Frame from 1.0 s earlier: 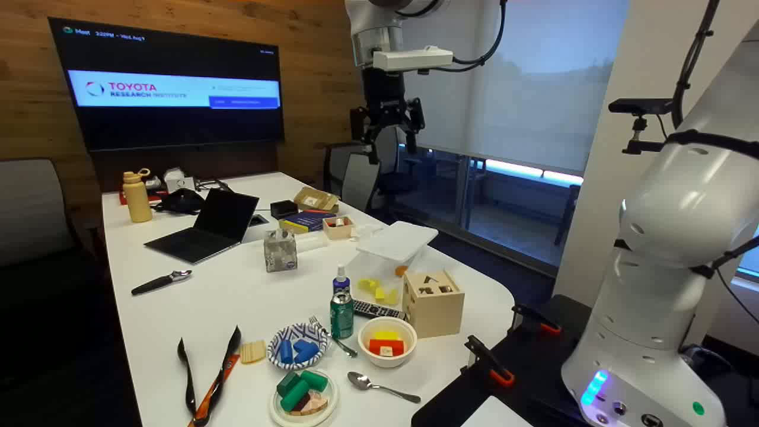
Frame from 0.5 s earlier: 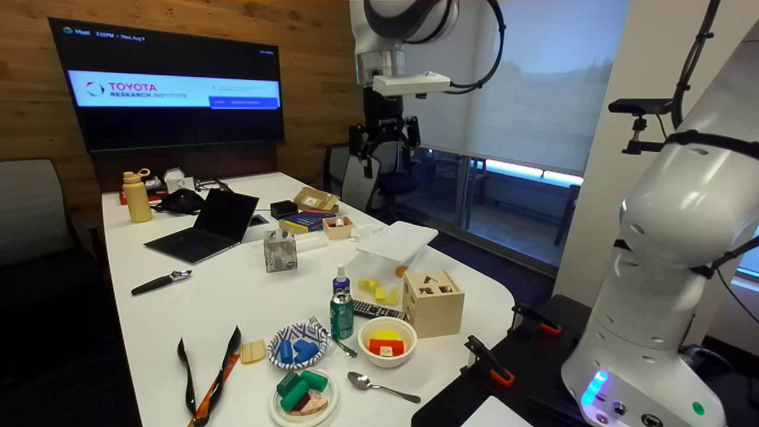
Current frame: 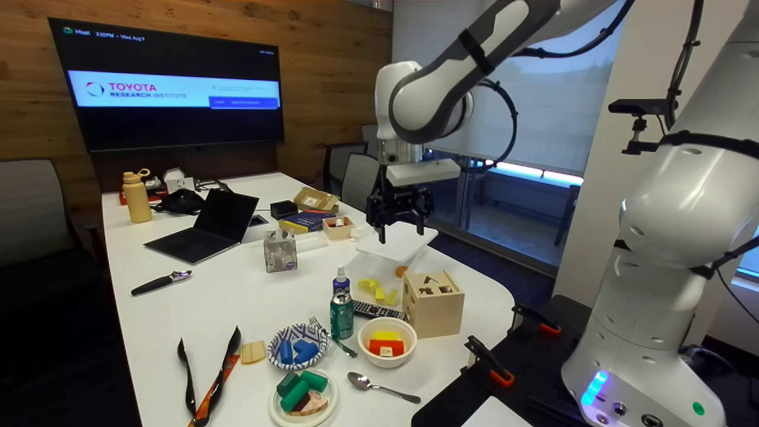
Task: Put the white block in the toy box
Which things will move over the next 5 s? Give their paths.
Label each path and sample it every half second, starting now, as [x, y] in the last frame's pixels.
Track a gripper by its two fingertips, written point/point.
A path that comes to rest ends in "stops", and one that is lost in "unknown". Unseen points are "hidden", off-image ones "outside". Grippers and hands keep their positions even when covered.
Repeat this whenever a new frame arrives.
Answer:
small white block: [385, 352] [385, 352] [385, 352] [385, 352] [385, 352] [385, 352] [385, 352] [385, 352] [385, 350] [390, 337] [406, 300]
gripper: [418, 235]/[383, 242] [425, 281]/[389, 283] [424, 306]/[388, 307] [418, 329]/[383, 329] [408, 342]/[374, 341] [404, 343]/[370, 342] [406, 346]/[372, 345] [404, 349]/[373, 348] [395, 353]/[382, 352] [389, 342]/[376, 341] [398, 297]/[386, 297]

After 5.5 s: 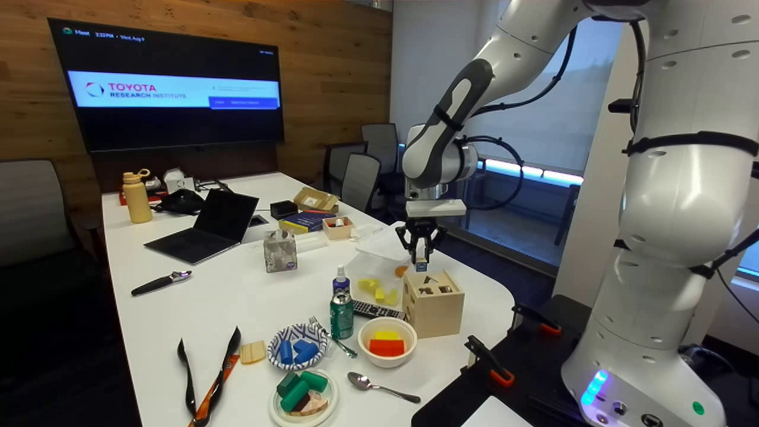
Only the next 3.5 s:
small white block: [421, 266] [448, 270] [451, 276] [452, 286] [448, 287] [446, 288] hidden hidden
gripper: [424, 262]/[413, 262] [452, 266]/[442, 267] [455, 272]/[445, 272] [455, 282]/[445, 283] [452, 282]/[442, 283] [451, 285]/[440, 287] [454, 274]/[428, 276] [438, 251]/[407, 252]

